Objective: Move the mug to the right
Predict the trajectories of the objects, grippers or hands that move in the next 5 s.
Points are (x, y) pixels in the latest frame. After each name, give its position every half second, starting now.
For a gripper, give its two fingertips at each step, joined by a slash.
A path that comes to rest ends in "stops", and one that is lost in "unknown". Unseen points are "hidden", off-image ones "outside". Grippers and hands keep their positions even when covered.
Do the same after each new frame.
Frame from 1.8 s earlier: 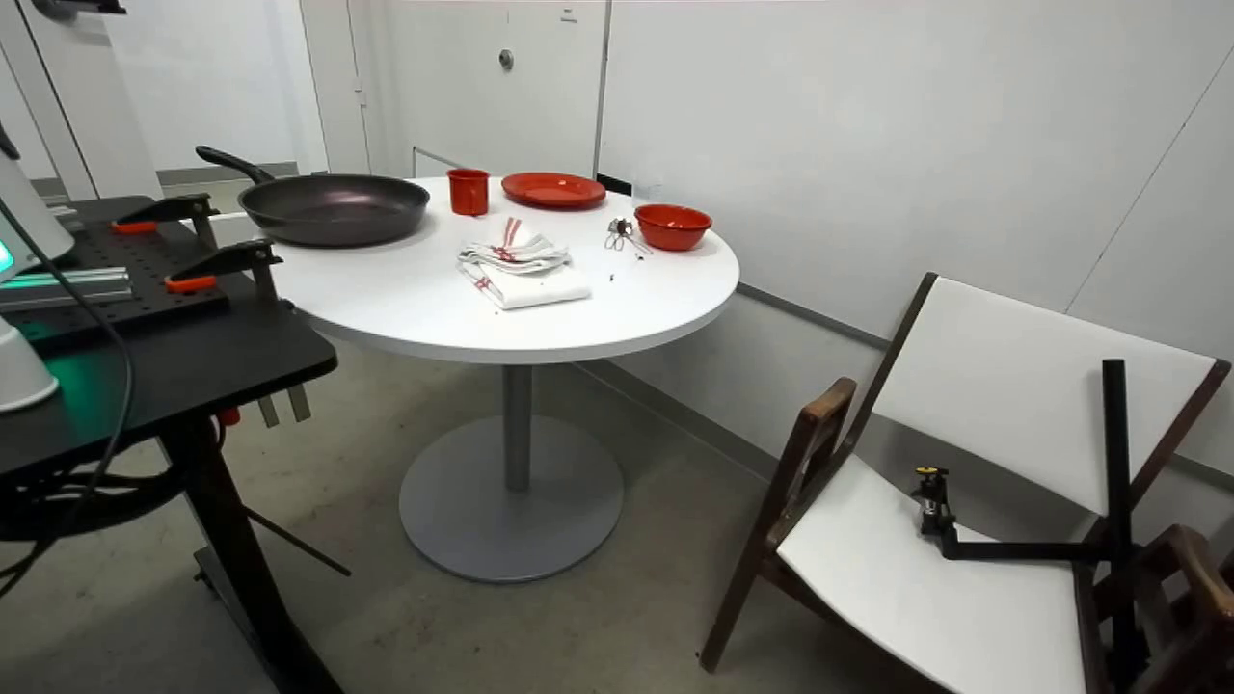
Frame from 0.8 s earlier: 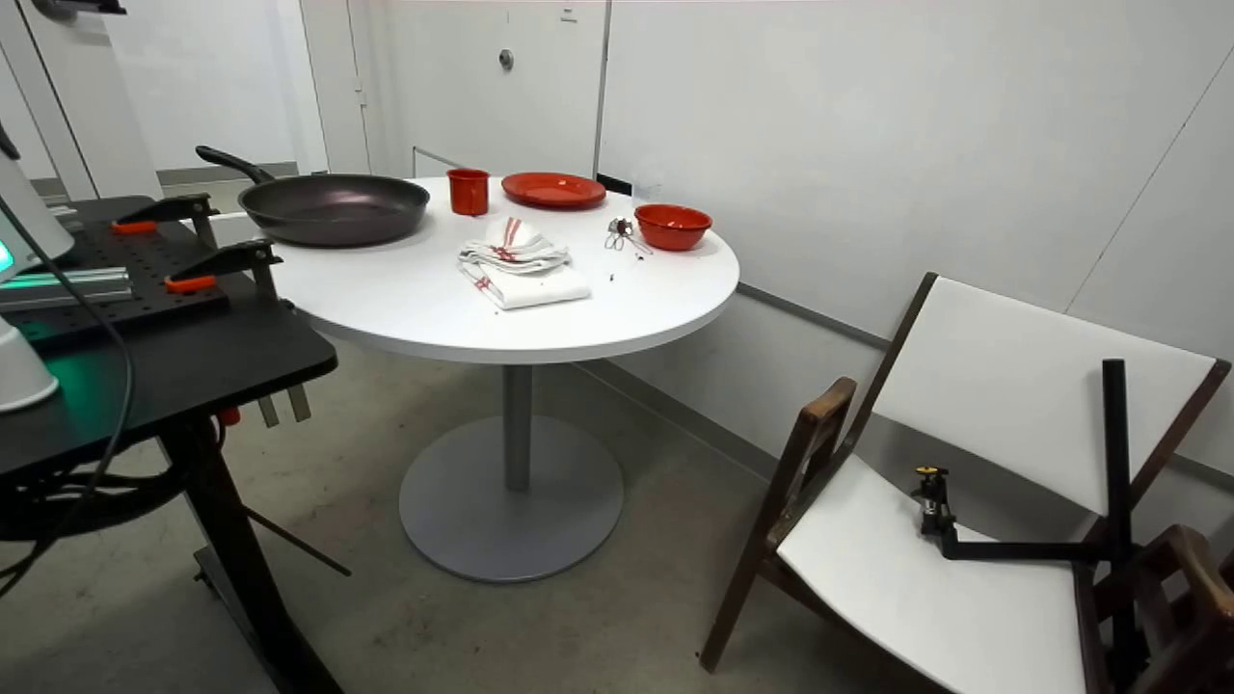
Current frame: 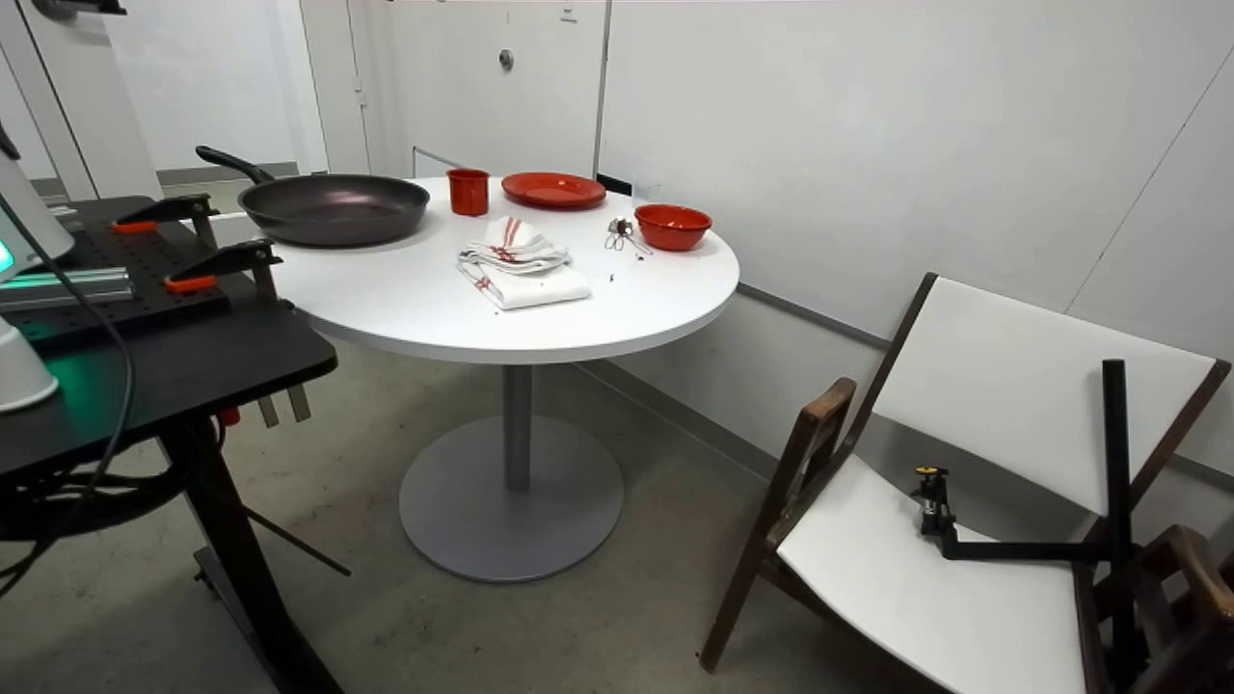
gripper: (440, 0)/(392, 1) (476, 42)/(431, 38) (490, 91)/(448, 82) (494, 114)/(453, 104) (494, 127)/(454, 116) (493, 170)/(454, 157) (492, 181)/(451, 166) (485, 181)/(445, 165) (502, 172)/(464, 156) (509, 189)/(472, 174) (503, 196)/(475, 184)

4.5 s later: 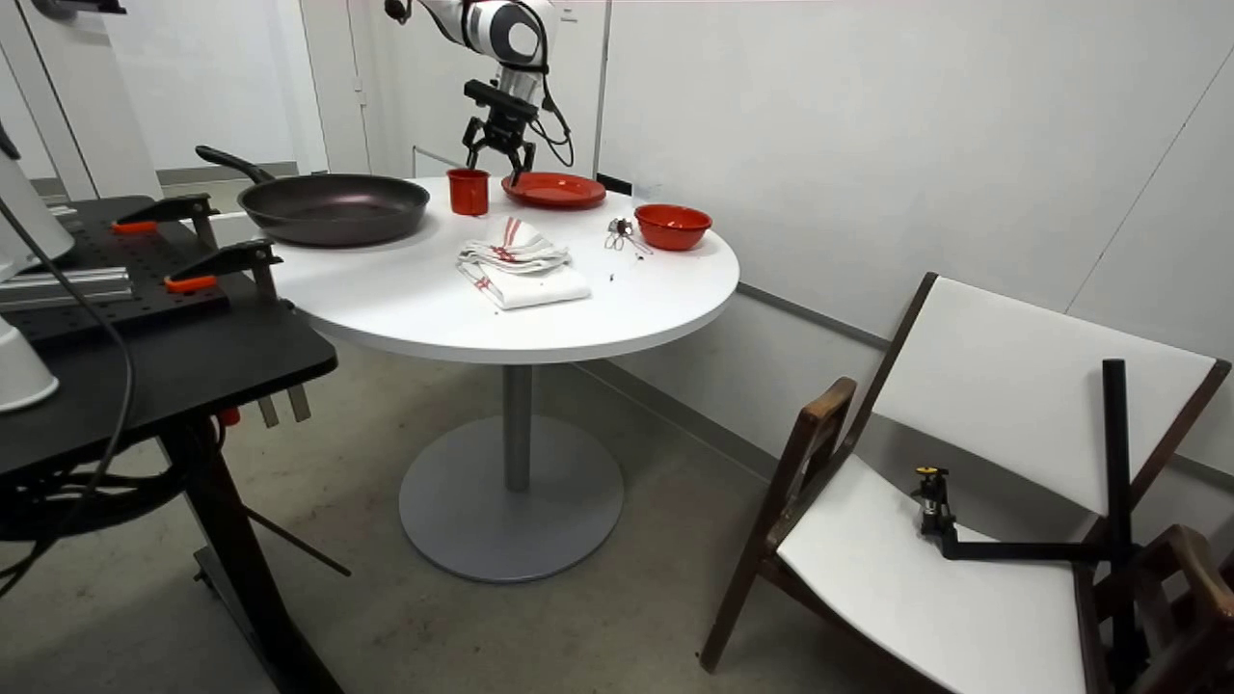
gripper: (509, 188)/(472, 173) (503, 196)/(475, 184) (492, 194)/(484, 191) (490, 193)/(487, 192) (498, 188)/(495, 187) (486, 167)/(483, 165) (478, 163)/(476, 161) (491, 184)/(488, 182) (500, 182)/(498, 180) (489, 183)/(487, 180) (487, 192)/(486, 189)

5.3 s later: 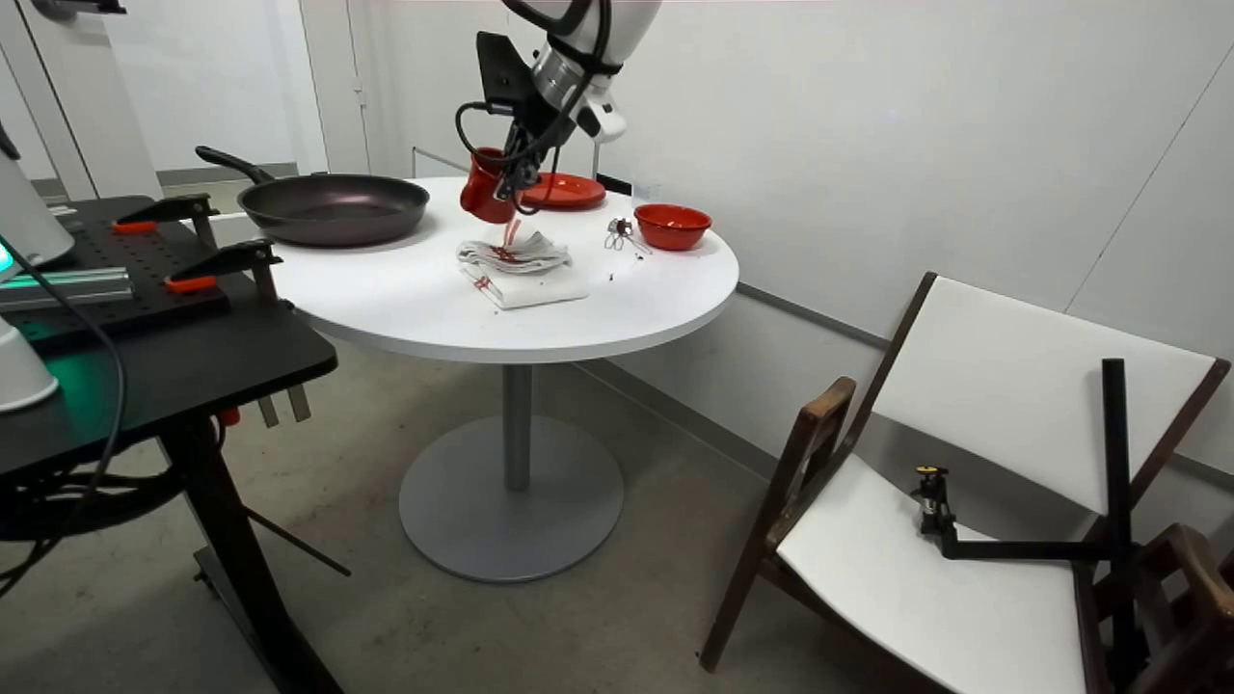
red mug: (490, 187) (508, 204) (496, 227) (471, 240) (466, 246) (470, 248) (474, 251) (487, 274) (499, 297) stops
gripper: (497, 201)/(496, 197) (512, 214)/(513, 212) (489, 238)/(490, 235) (454, 254)/(456, 251) (445, 252)/(447, 248) (445, 251)/(447, 247) (462, 260)/(464, 256) (477, 275)/(479, 273) (488, 297)/(490, 294) stops

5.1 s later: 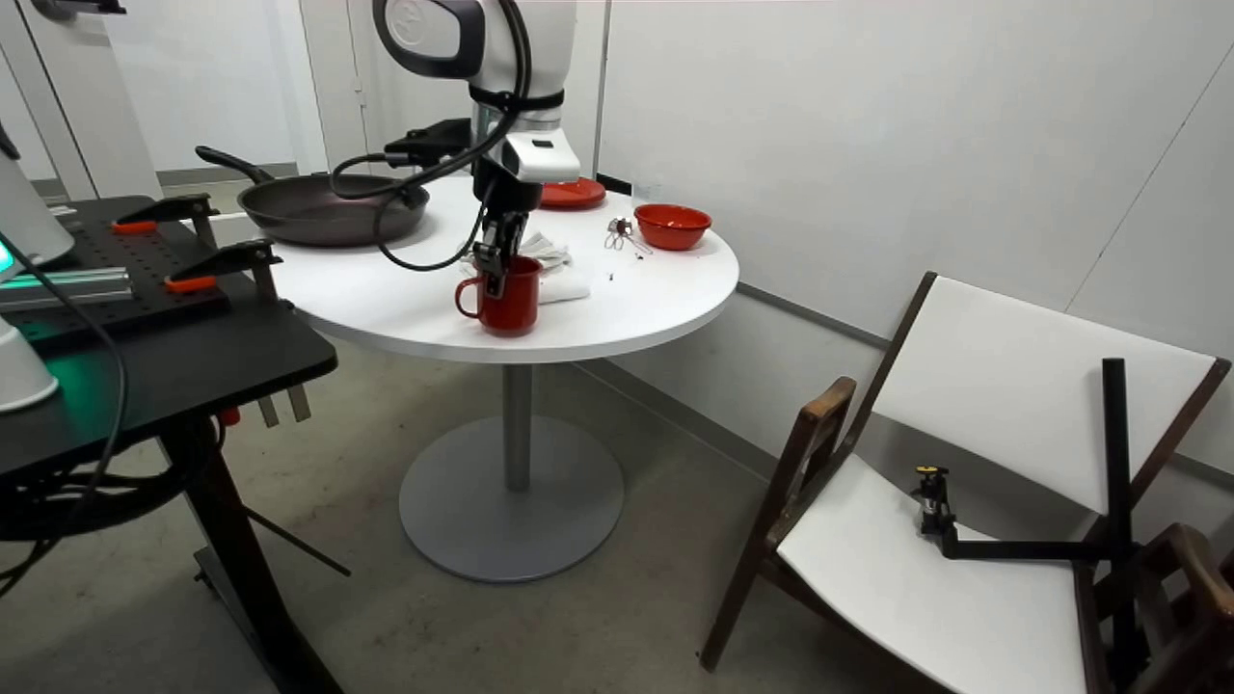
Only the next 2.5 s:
gripper: (494, 297)/(496, 294) (493, 295)/(495, 293) (489, 301)/(492, 297) (485, 306)/(498, 288) (482, 305)/(504, 275) (478, 295)/(502, 264)

